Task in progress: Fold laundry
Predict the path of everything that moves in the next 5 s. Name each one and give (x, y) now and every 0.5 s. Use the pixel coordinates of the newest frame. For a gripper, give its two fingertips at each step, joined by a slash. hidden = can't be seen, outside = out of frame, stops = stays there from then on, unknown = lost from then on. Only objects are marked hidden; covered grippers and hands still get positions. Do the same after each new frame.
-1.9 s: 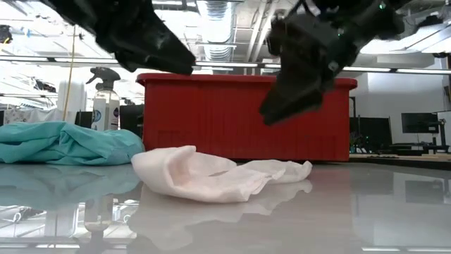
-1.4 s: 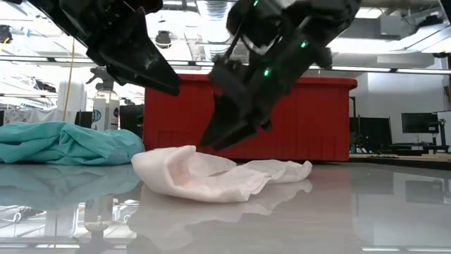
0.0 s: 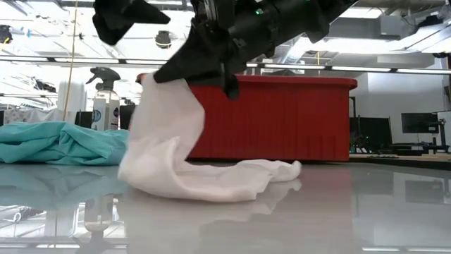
pale pink underwear: (186, 151) (185, 152) (200, 171) (200, 171) (201, 171) (218, 168) (238, 163) (237, 163) (238, 164) (238, 164) (224, 164)
robot's left gripper: (170, 16)/outside (165, 26)/(165, 8) (169, 46)/(169, 30) (176, 84)/(174, 70) (179, 85)/(178, 71) (186, 82)/(186, 68) (204, 88)/(196, 84) (218, 120)/(207, 125) (211, 140)/(199, 143) (208, 142)/(203, 143) (176, 114)/(176, 114)
robot's right gripper: (157, 77)/(159, 80) (151, 23)/(150, 49) (184, 112)/(192, 120) (220, 157)/(229, 156) (234, 166)/(240, 166) (264, 170)/(265, 169) (281, 170)/(282, 169) (279, 170)/(280, 169) (283, 171)/(283, 170) stops

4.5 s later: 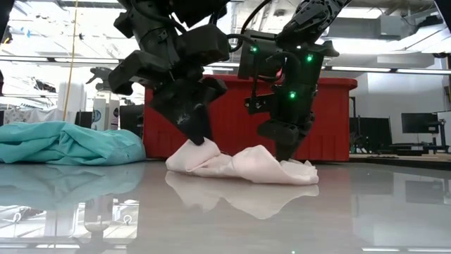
pale pink underwear: (238, 164) (224, 164) (210, 165) (200, 166) (197, 167) (193, 168) stops
robot's left gripper: (208, 142)/(203, 143) (176, 114)/(176, 114) (118, 145)/(118, 145) (128, 132)/(128, 132) (163, 89)/(163, 89) (167, 52)/(167, 52) (150, 95)/(150, 95) (147, 102)/(147, 102) (76, 75)/(76, 75) (75, 154)/(39, 163) (93, 162)/(58, 172)
robot's right gripper: (282, 171)/(283, 170) (282, 171)/(283, 170) (283, 171)/(284, 170) (283, 171)/(283, 170) (270, 156)/(274, 152) (276, 149)/(281, 149) (267, 149)/(273, 149) (267, 163)/(273, 163) (268, 168)/(273, 166) stops

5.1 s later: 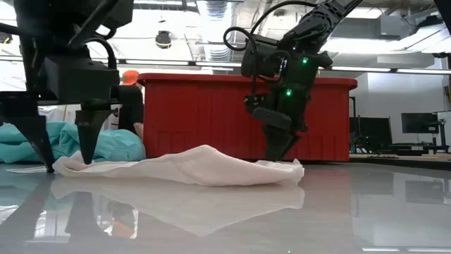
pale pink underwear: (192, 169) (190, 167) (212, 158) (235, 150) (236, 155) (236, 153) (238, 159) (241, 162) (248, 161) stops
robot's left gripper: (90, 164)/(63, 171) (103, 155)/(103, 155) (149, 113)/(149, 113) (213, 99)/(213, 99) (201, 107)/(201, 107) (221, 111)/(221, 111) (225, 131)/(224, 133) (247, 116)/(245, 121) (202, 115)/(200, 120) (246, 128)/(248, 130) (238, 91)/(240, 93)
robot's right gripper: (268, 168)/(273, 167) (274, 154)/(278, 154) (293, 114)/(296, 117) (302, 86)/(303, 91) (275, 113)/(276, 116) (281, 114)/(281, 117) (291, 114)/(291, 118) (296, 114)/(295, 117) (300, 114)/(298, 118) (304, 117)/(303, 120) (300, 111)/(297, 114)

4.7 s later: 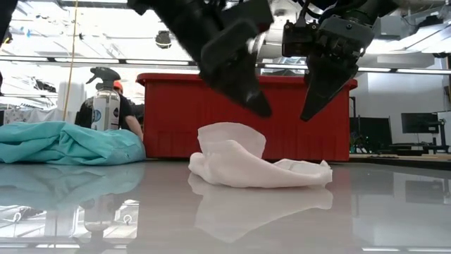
robot's left gripper: (266, 109)/(270, 109) (210, 97)/(211, 99) (202, 92)/(202, 94) (201, 91)/(201, 93) (201, 92)/(201, 94) (224, 84)/(226, 85) (228, 122)/(230, 122) (234, 117)/(237, 117) (227, 145)/(228, 145) (244, 125)/(244, 125) (223, 134)/(223, 134)
robot's right gripper: (304, 117)/(303, 120) (284, 94)/(277, 96) (258, 133)/(248, 126) (256, 134)/(251, 131) (256, 136)/(255, 136) (281, 150)/(274, 147) (289, 118)/(282, 117) (290, 114)/(284, 114) (295, 118)/(288, 117) (290, 119)/(285, 118) (253, 98)/(249, 99)

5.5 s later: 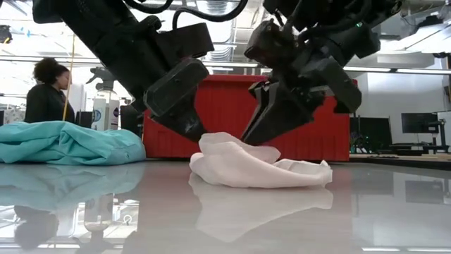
robot's left gripper: (208, 142)/(208, 142) (209, 150)/(209, 150) (214, 148)/(214, 148) (226, 127)/(226, 127) (224, 129)/(224, 129) (233, 148)/(233, 148) (232, 152)/(232, 152) (258, 73)/(258, 73) (264, 95)/(264, 95) (246, 131)/(246, 131) (243, 136)/(243, 136)
robot's right gripper: (246, 142)/(242, 141) (254, 148)/(250, 146) (262, 154)/(257, 153) (264, 155)/(259, 154) (263, 155)/(258, 154) (266, 158)/(261, 157) (274, 132)/(271, 132) (295, 154)/(295, 154) (293, 157)/(299, 156) (293, 166)/(299, 165) (294, 171)/(296, 171)

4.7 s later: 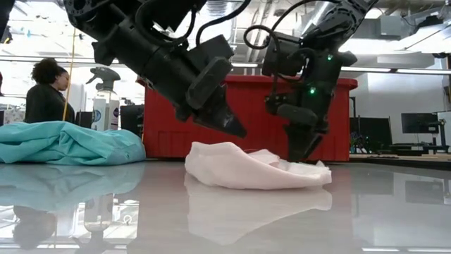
robot's left gripper: (244, 136)/(244, 136) (243, 136)/(243, 136) (247, 160)/(247, 160) (242, 160)/(242, 160) (237, 128)/(236, 129) (241, 129)/(231, 138) (245, 129)/(235, 135) (253, 145)/(244, 152) (248, 148)/(237, 155) (245, 150)/(238, 154) (239, 154)/(239, 154)
robot's right gripper: (294, 182)/(300, 179) (292, 160)/(292, 160) (275, 151)/(276, 152) (268, 146)/(269, 147) (272, 148)/(273, 149) stops

